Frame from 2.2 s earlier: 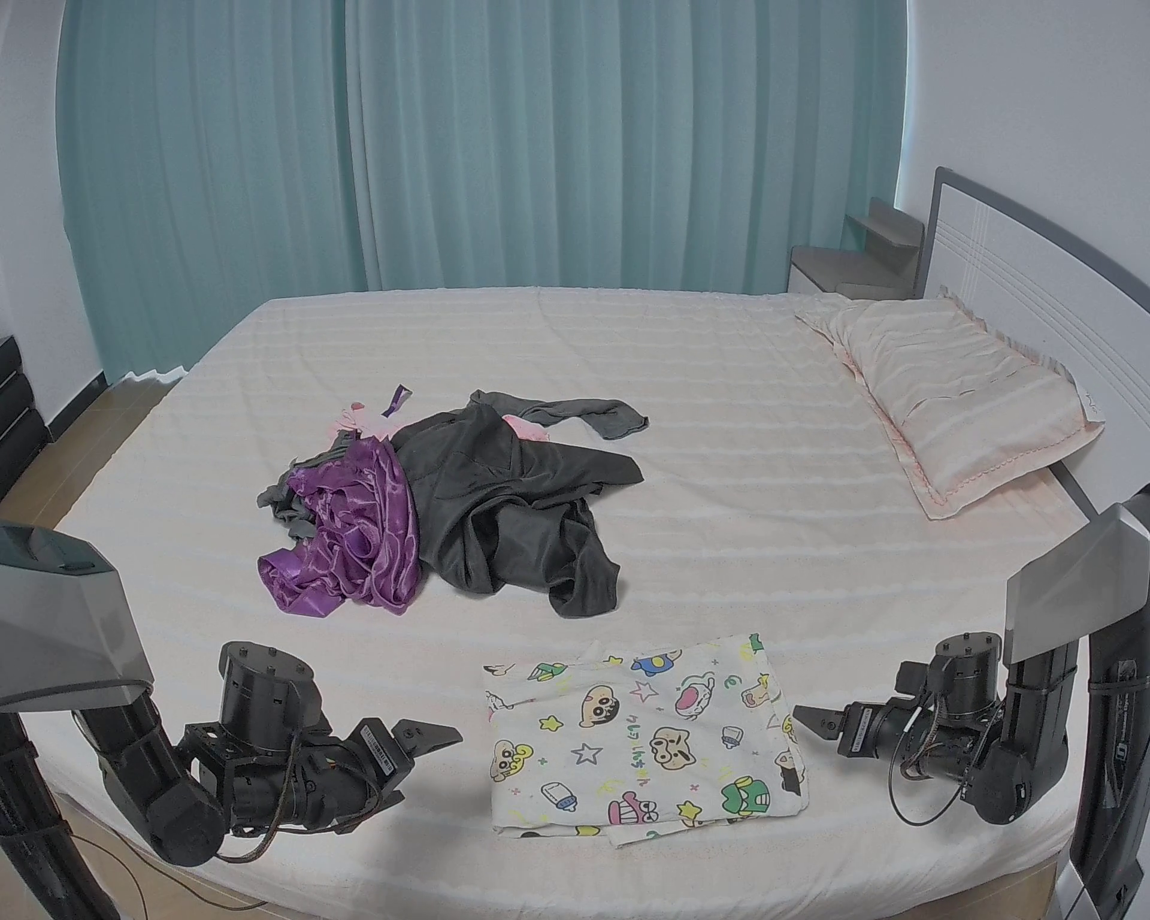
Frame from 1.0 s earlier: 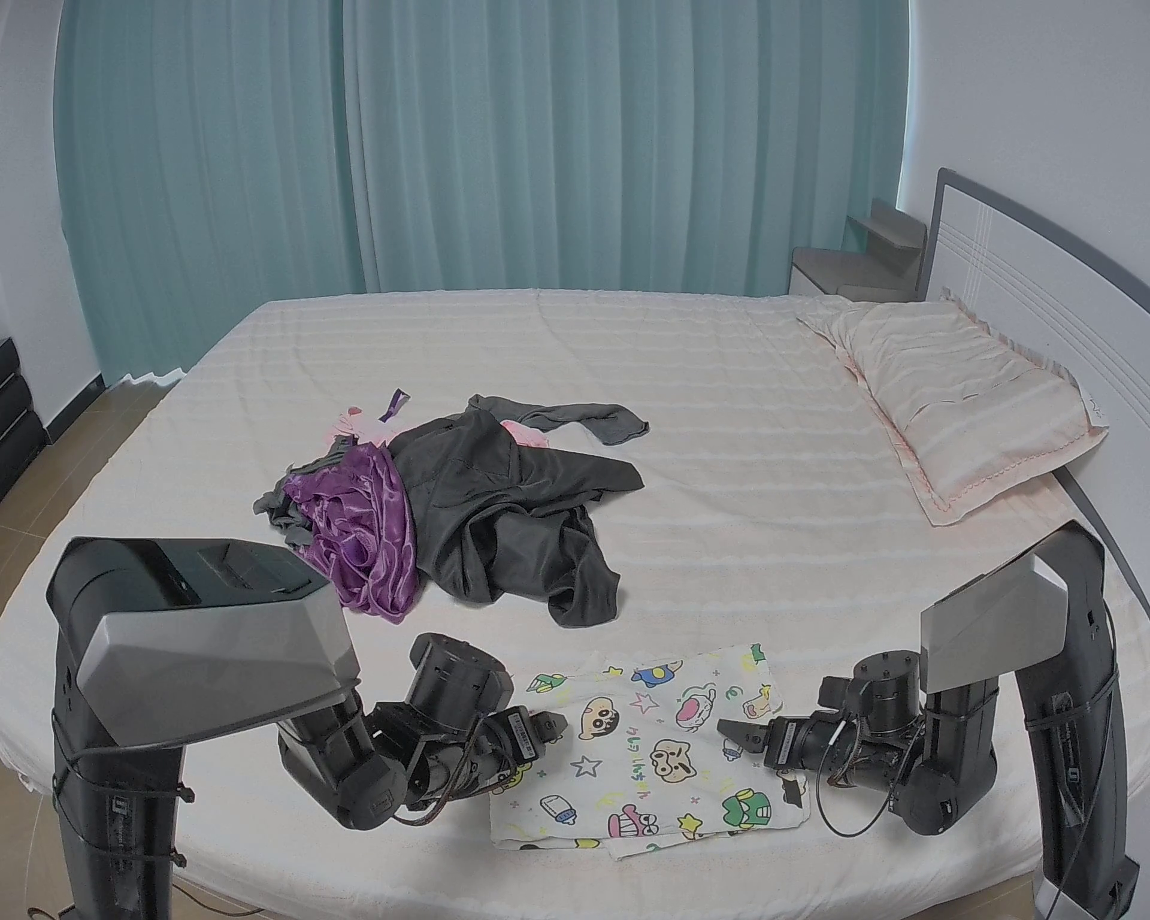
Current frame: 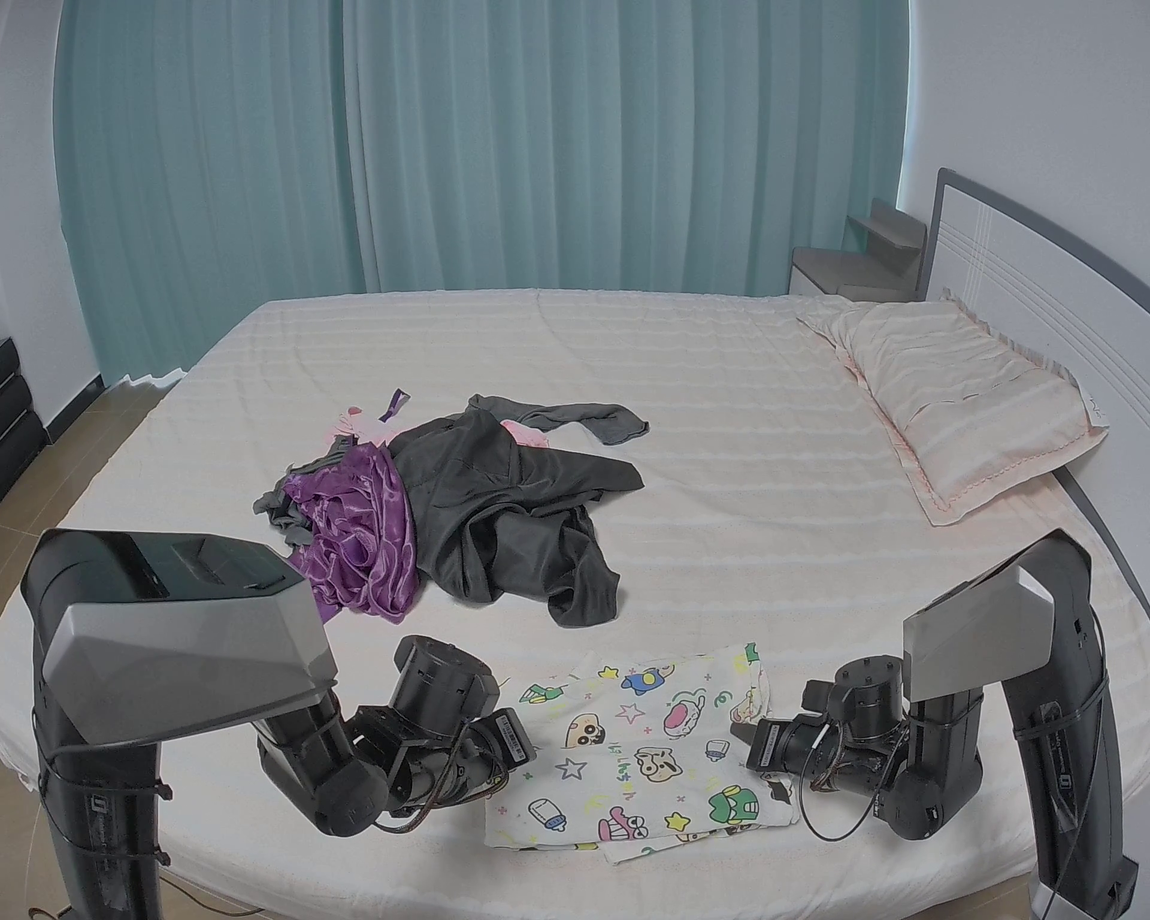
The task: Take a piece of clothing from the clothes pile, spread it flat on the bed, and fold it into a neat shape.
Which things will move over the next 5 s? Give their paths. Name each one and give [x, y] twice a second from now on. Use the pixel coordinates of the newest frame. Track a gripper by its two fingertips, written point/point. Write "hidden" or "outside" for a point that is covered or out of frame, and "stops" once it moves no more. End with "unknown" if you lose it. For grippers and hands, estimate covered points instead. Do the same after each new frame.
white cartoon-print garment: [638, 753] [636, 753] [634, 757] [634, 760] [638, 768] [645, 776] [645, 776] [645, 770] [645, 744] stops
robot's left gripper: [503, 743]/[509, 740] [497, 743]/[502, 740] [490, 748]/[495, 746] [490, 747]/[495, 745] [485, 749]/[494, 744] [455, 759]/[524, 714] [454, 738]/[508, 680] stops
robot's right gripper: [744, 723]/[748, 723] [747, 721]/[750, 721] [751, 722]/[754, 722] [755, 728]/[758, 728] [757, 731]/[760, 731] [742, 729]/[806, 732] [756, 779]/[824, 765] [746, 815]/[815, 795] [740, 817]/[809, 797] [769, 790]/[786, 787] [798, 797]/[801, 796]

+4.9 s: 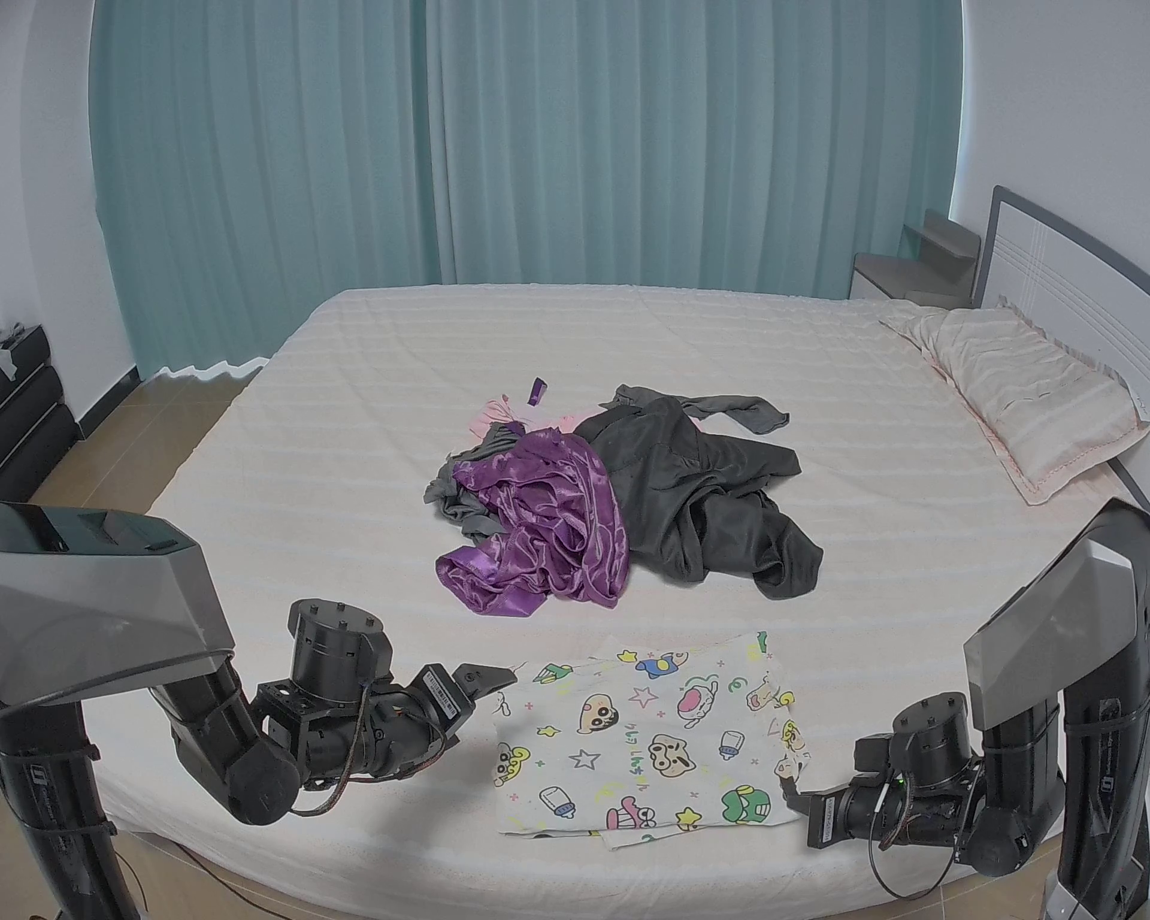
robot's left gripper: [456, 735]/[511, 678] [456, 736]/[511, 679] [457, 735]/[512, 678] [457, 736]/[511, 679] [457, 736]/[512, 678] [457, 735]/[511, 678] [457, 735]/[512, 678] [448, 722]/[501, 662] [325, 586]/[379, 521] [155, 571]/[212, 513] [21, 625]/[79, 601]
robot's right gripper: [792, 799]/[795, 798] [796, 807]/[819, 799] [763, 678]/[829, 671] [712, 639]/[777, 640] [726, 641]/[743, 641] [770, 617]/[773, 618] [776, 623]/[782, 624] [789, 591]/[854, 608] [921, 566]/[981, 585] [1028, 631]/[1081, 629] [1074, 756]/[1133, 715]

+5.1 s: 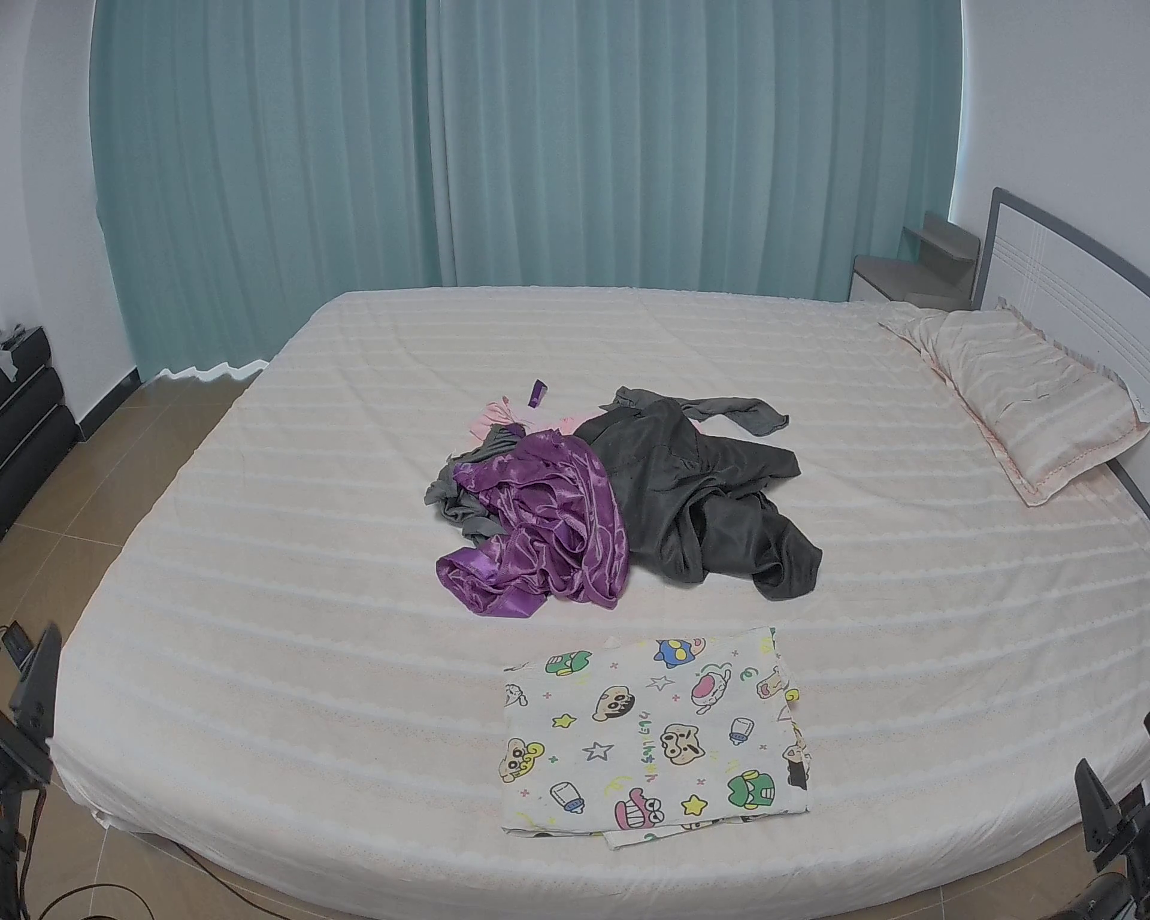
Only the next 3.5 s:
robot's left gripper: outside/[56, 627] outside outside/[29, 741] [20, 750]/[95, 777] [48, 765]/[128, 803] stops
robot's right gripper: [1083, 760]/[1146, 716] [1102, 762]/outside [1093, 767]/outside [1085, 775]/[1145, 738] [1084, 776]/[1144, 738] [1072, 789]/[1129, 745] [1080, 775]/[1142, 732] [1079, 776]/[1141, 733]

